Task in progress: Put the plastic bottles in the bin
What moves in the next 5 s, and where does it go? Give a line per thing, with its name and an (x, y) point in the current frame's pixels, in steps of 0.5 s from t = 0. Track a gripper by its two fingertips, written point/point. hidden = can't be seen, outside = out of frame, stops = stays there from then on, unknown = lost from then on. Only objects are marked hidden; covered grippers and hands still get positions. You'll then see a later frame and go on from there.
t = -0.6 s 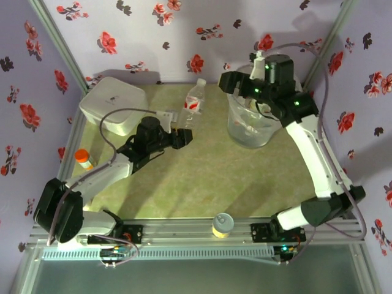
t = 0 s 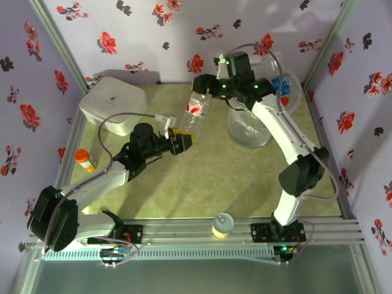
clear bottle with red and white label: (194, 112) (221, 87) (254, 59) (257, 68) (253, 75) (252, 80) (249, 87) (247, 92) (248, 89) (250, 86) (252, 84)
yellow-green bottle: hidden hidden (260, 102) (263, 100) (270, 99) (277, 98) (275, 100) (274, 101) (275, 100) (276, 99) (277, 98)
clear bottle with blue label: (281, 85) (281, 85) (281, 85) (279, 84) (277, 81) (274, 78) hidden hidden hidden hidden (272, 78)
robot's left gripper: (188, 132)/(195, 136) (181, 132)/(193, 137) (168, 133)/(183, 136) (169, 136)/(184, 137) (169, 136)/(185, 137) (170, 137)/(185, 137) stops
robot's right gripper: (194, 86)/(207, 90) (195, 80)/(202, 81) (268, 27)/(276, 29) (268, 40)/(276, 42) (257, 45)/(264, 46) (255, 55)/(262, 56) (254, 73)/(262, 74) (244, 70)/(251, 70) (244, 63)/(262, 66) (256, 51)/(275, 57) (251, 54)/(266, 59)

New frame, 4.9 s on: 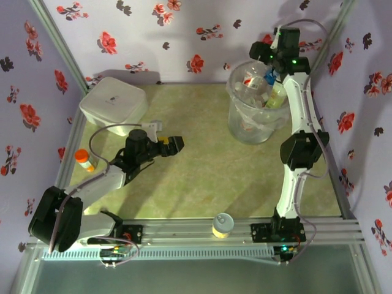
clear bottle with red and white label: (251, 83) (256, 84) (260, 86) (264, 86) (268, 87) stops
clear bin with plastic liner: (261, 99) (265, 99) (268, 99) (269, 99) stops
yellow-green bottle: (276, 97) (280, 98) (285, 99) (287, 98) (288, 97) (290, 96) stops
clear bottle with blue label: (271, 77) (276, 81) (280, 85) (281, 85) (281, 84) (281, 84) stops
robot's left gripper: (169, 139)/(183, 138) (168, 140)/(183, 139) (169, 141)/(184, 139) (169, 140)/(184, 139) (160, 135)/(177, 134) (117, 130)/(139, 125) (101, 144)/(123, 137) (104, 138)/(126, 135) (106, 136)/(127, 133) stops
robot's right gripper: (254, 50)/(270, 55) (253, 66)/(265, 69) (260, 66)/(274, 70) (268, 63)/(286, 69) (283, 62)/(304, 68) (263, 124)/(289, 123) (271, 150)/(294, 155) (270, 138)/(290, 145) (267, 135)/(287, 141) stops

